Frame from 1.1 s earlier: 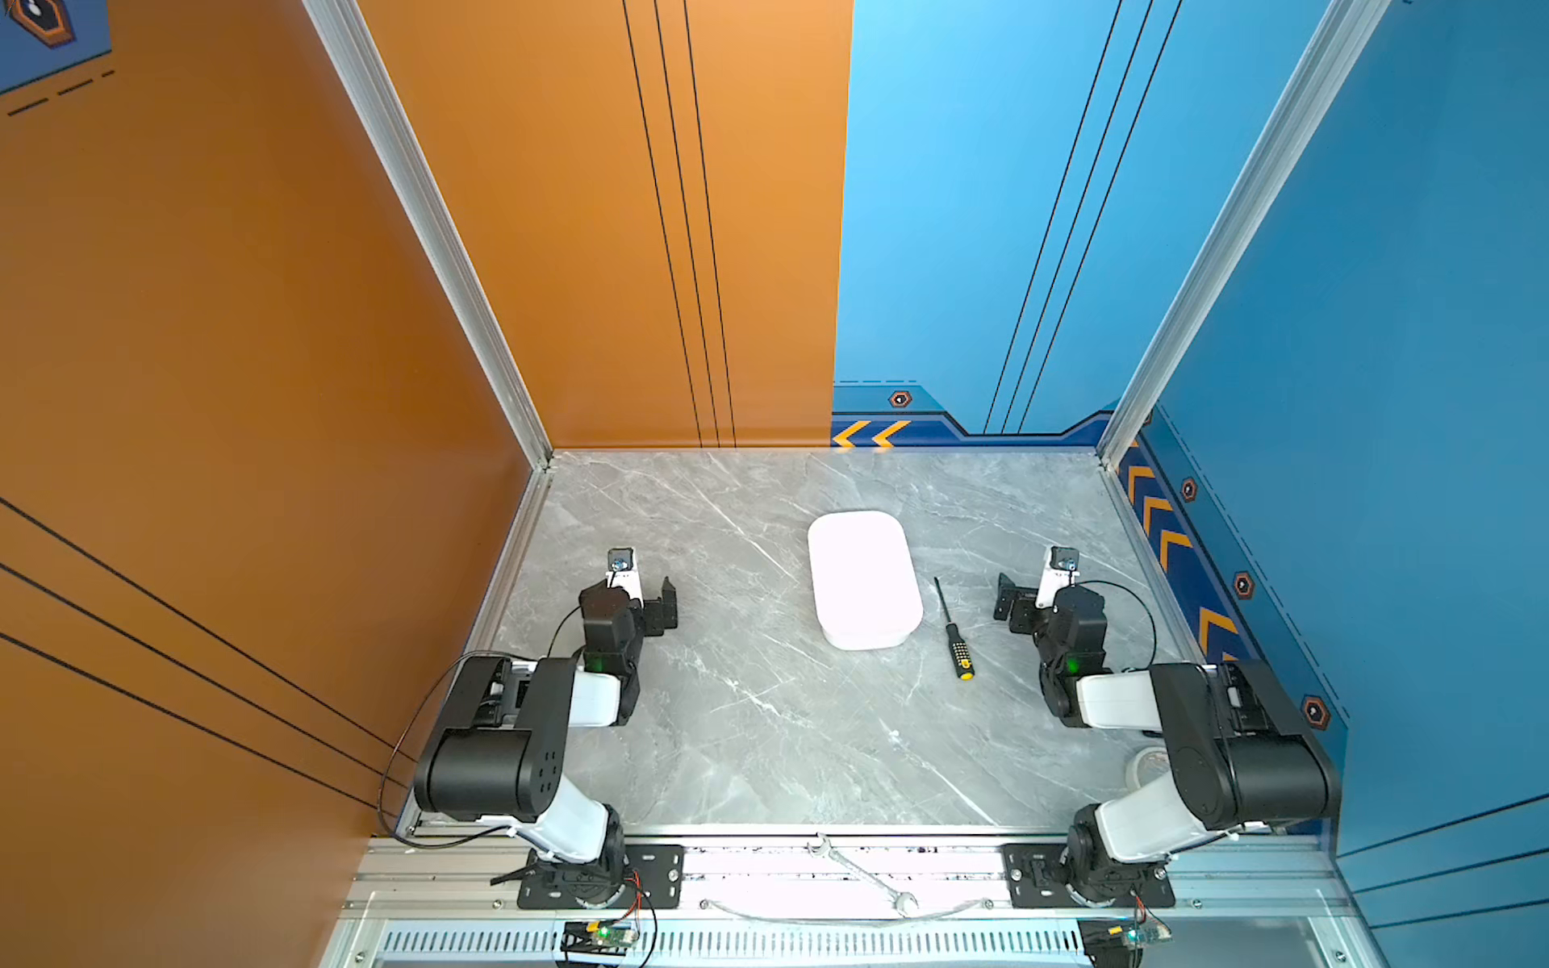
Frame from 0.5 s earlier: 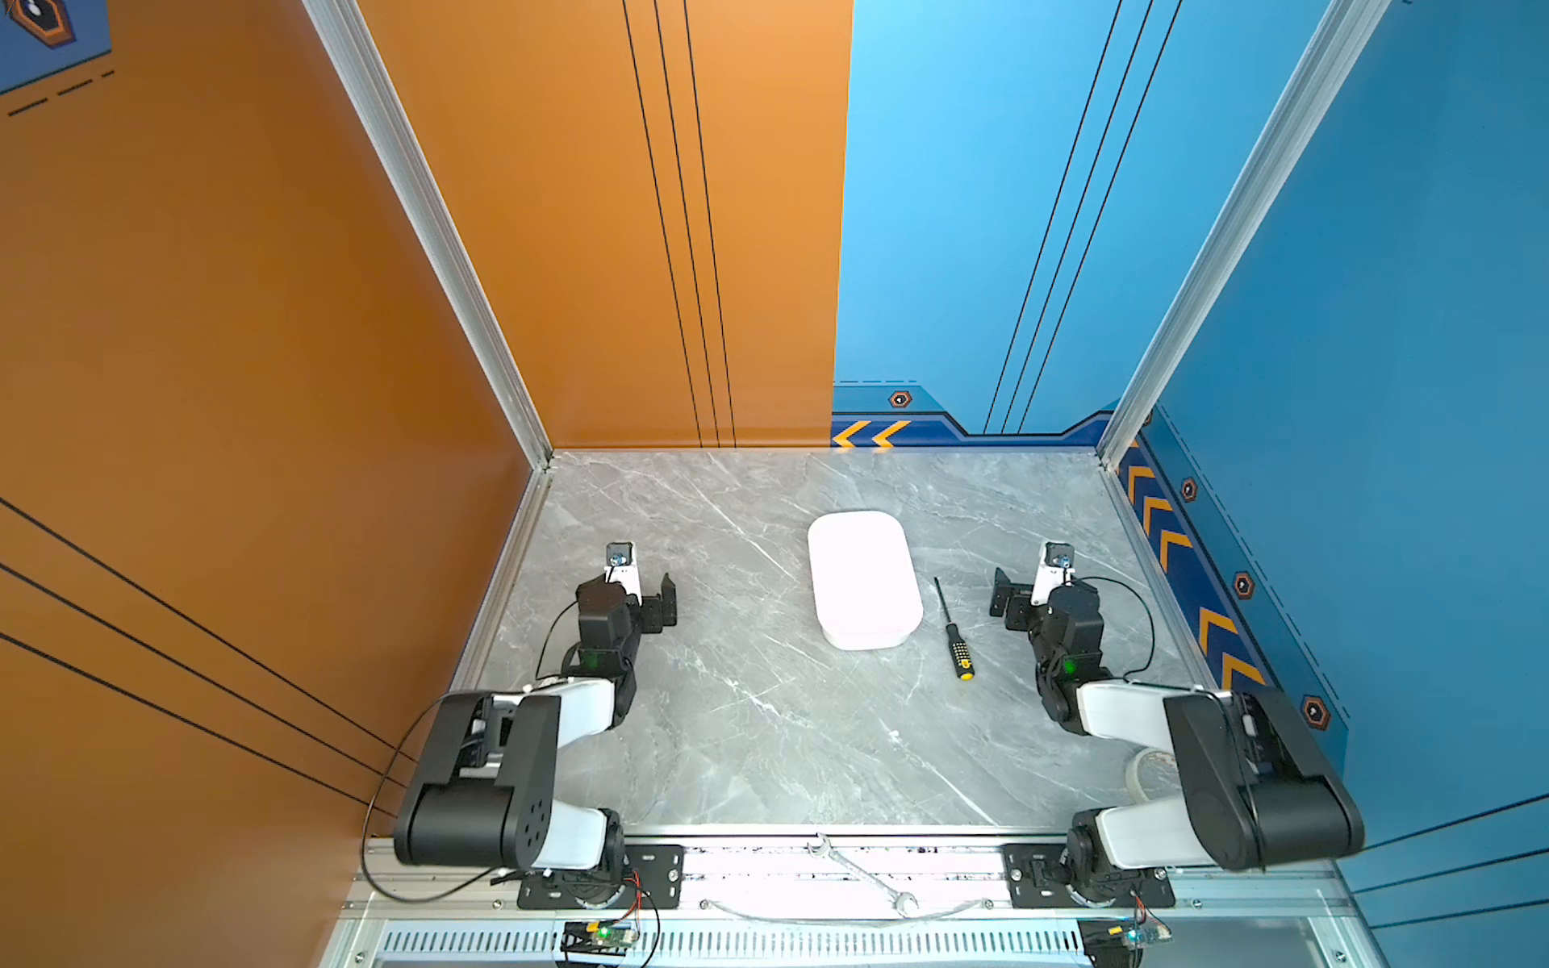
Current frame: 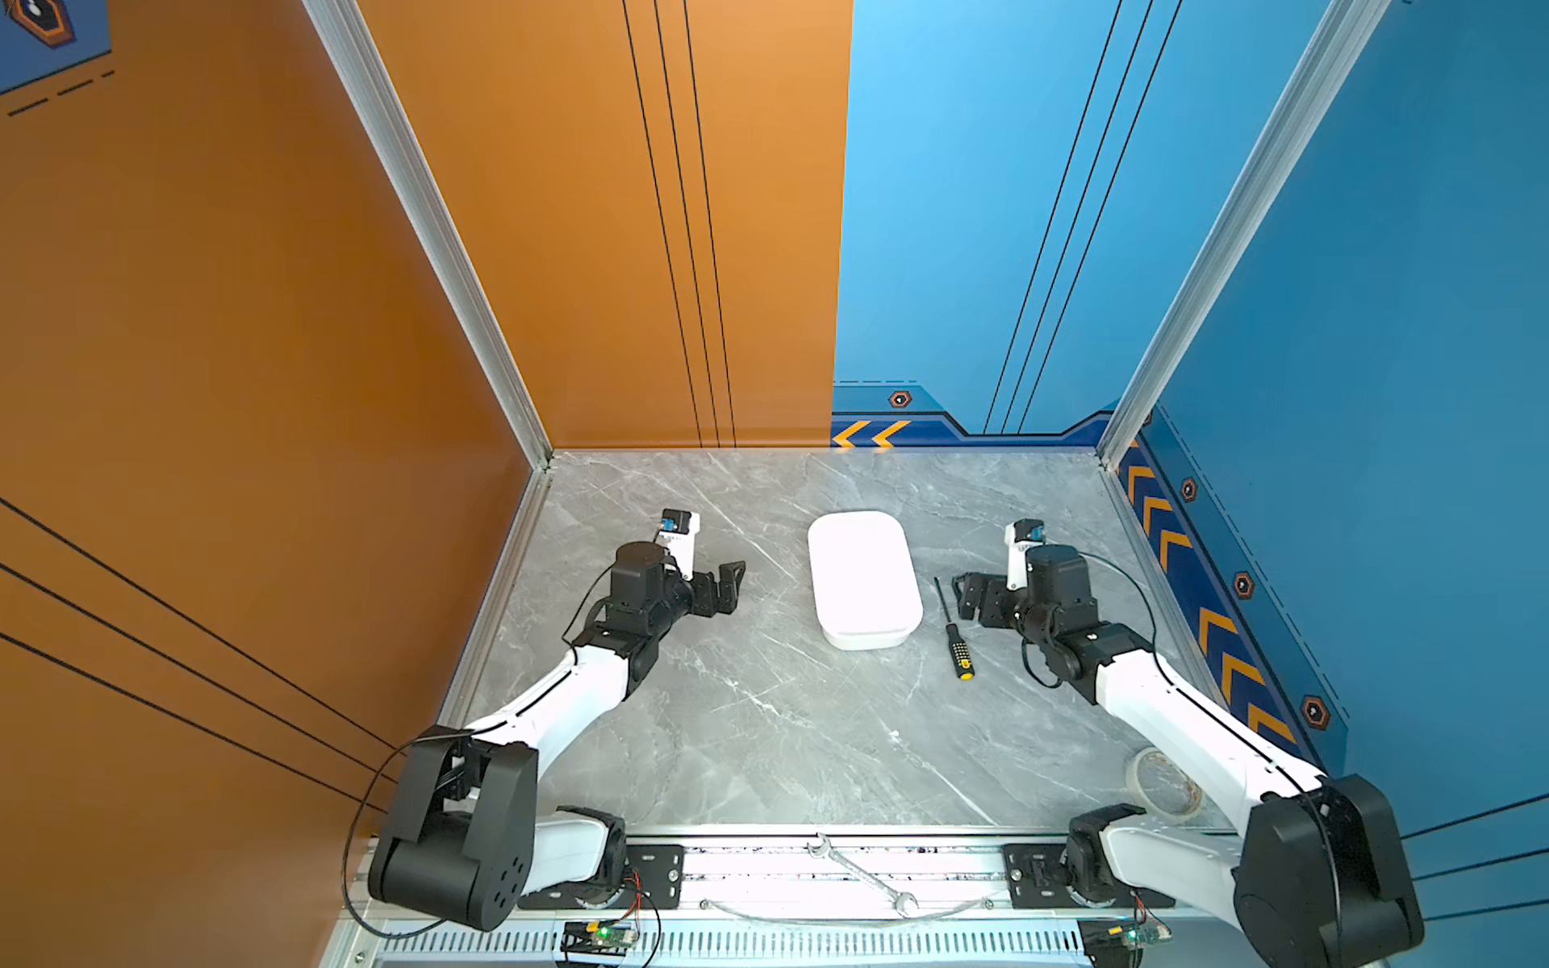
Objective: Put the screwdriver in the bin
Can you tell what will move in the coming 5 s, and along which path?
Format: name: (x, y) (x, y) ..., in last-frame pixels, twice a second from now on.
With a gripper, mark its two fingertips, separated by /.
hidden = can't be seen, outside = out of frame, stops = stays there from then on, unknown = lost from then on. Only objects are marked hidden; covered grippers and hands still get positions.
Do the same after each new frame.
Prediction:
black and yellow screwdriver: (954, 634) (954, 634) (954, 634) (953, 634) (958, 613) (927, 579) (878, 572) (867, 582) (867, 590) stops
left gripper: (743, 564)/(733, 590) (763, 580)/(748, 606) (767, 592)/(753, 615) (767, 603)/(753, 624) (768, 610)/(753, 630) (769, 601)/(752, 622) (766, 588)/(750, 611) (764, 588)/(748, 610) (760, 589)/(745, 611) (741, 583)/(727, 608) (700, 573)/(694, 599)
right gripper: (954, 578)/(961, 603) (940, 629)/(953, 643) (938, 651)/(963, 651) (943, 656)/(967, 651) (952, 636)/(971, 632) (918, 603)/(938, 602) (868, 596)/(887, 596) (857, 605)/(876, 605) (856, 611)/(879, 611) (873, 584)/(896, 594) (936, 556)/(942, 584)

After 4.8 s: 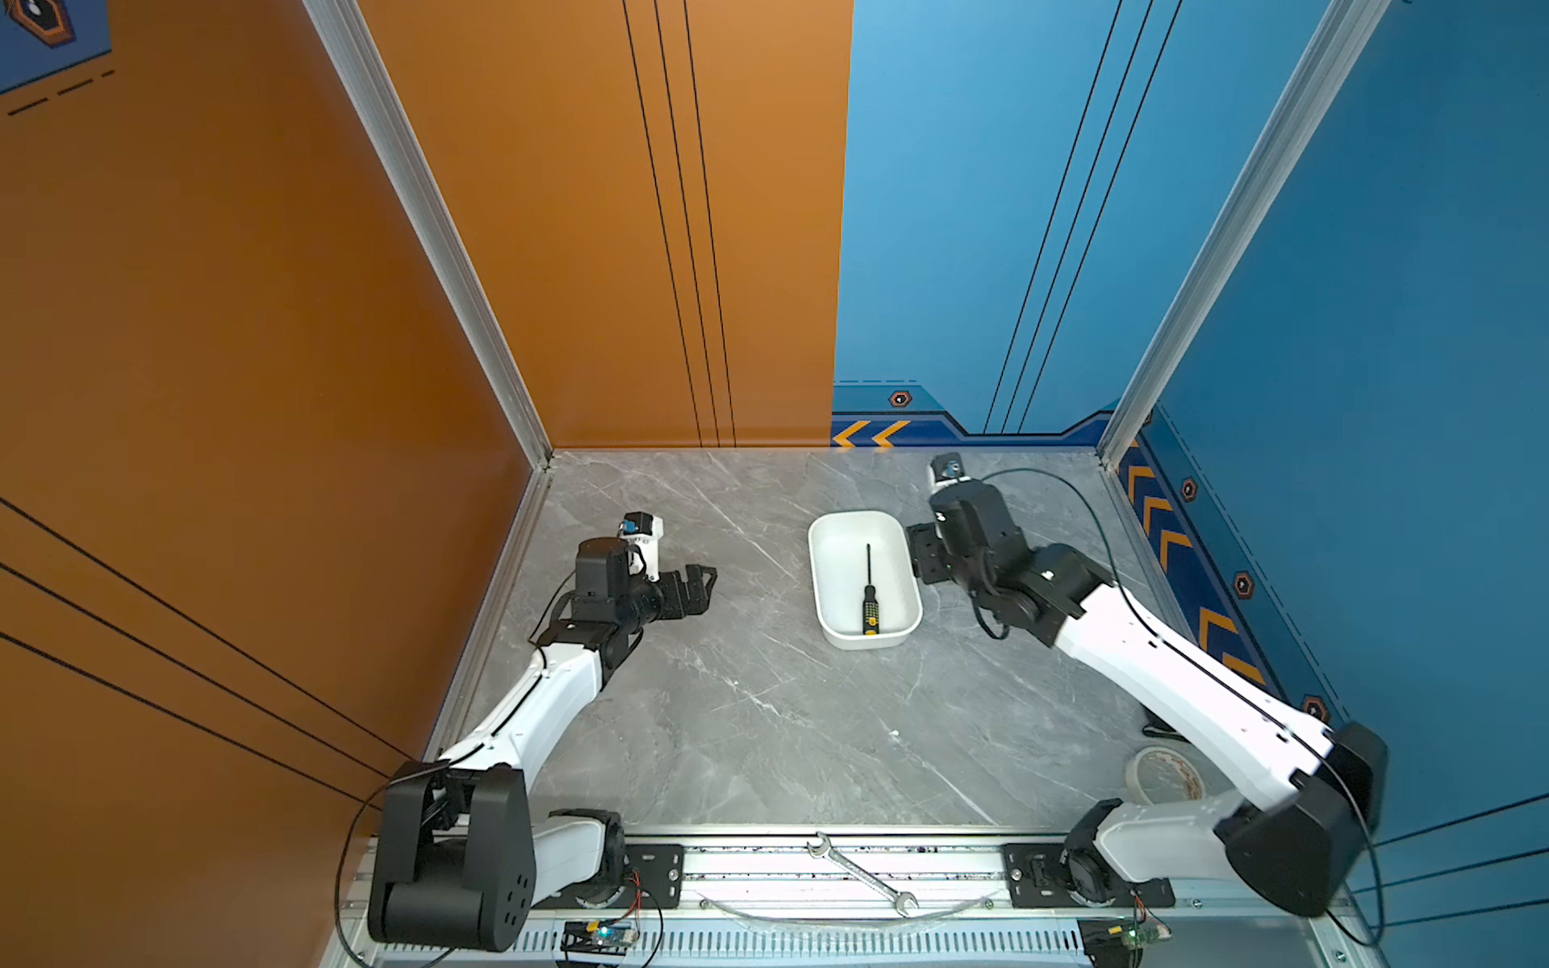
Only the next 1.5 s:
left gripper: (716, 569)/(707, 595) (676, 580)/(674, 605) stops
right gripper: (908, 532)/(917, 561) (978, 592)/(978, 617) (1001, 584)/(1000, 609) (1002, 574)/(1000, 598)

